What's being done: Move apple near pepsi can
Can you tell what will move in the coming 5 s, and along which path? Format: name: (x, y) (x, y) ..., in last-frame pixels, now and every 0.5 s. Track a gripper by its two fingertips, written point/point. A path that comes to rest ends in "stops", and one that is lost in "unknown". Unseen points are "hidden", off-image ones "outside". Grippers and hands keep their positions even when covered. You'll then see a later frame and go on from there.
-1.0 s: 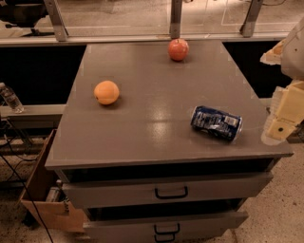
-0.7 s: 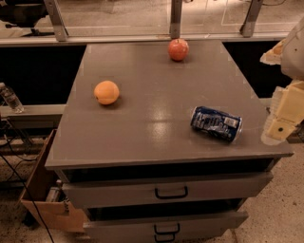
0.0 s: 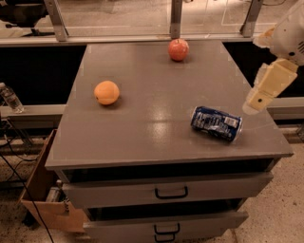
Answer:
red apple: (178, 50) (178, 50) (178, 50) (178, 50) (178, 50) (178, 50) (178, 50) (178, 50) (176, 50) (189, 44) (217, 35)
robot gripper: (247, 111)/(254, 41) (230, 91)/(245, 32) (213, 81)/(233, 33) (193, 67)/(220, 33) (184, 53)/(210, 28) (176, 51)/(200, 29) (171, 54)/(190, 33) (169, 57)/(181, 39) (168, 58)/(174, 45) (182, 53)/(188, 39) (209, 46)/(214, 29)

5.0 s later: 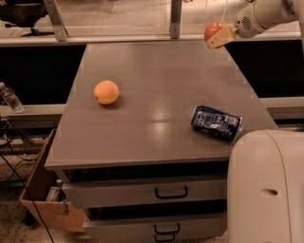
red apple: (217, 35) (228, 45) (238, 56) (237, 66) (235, 81) (234, 93) (229, 97) (225, 100) (223, 101) stops
robot gripper: (209, 46)/(214, 29) (222, 58)/(226, 39) (235, 70)/(238, 49) (236, 81)/(237, 58) (237, 96)/(233, 72) (237, 109)/(230, 83) (234, 112)/(226, 86) (231, 115)/(222, 88) (232, 117)/(219, 90) (247, 125)/(217, 85) (271, 121)/(244, 69)

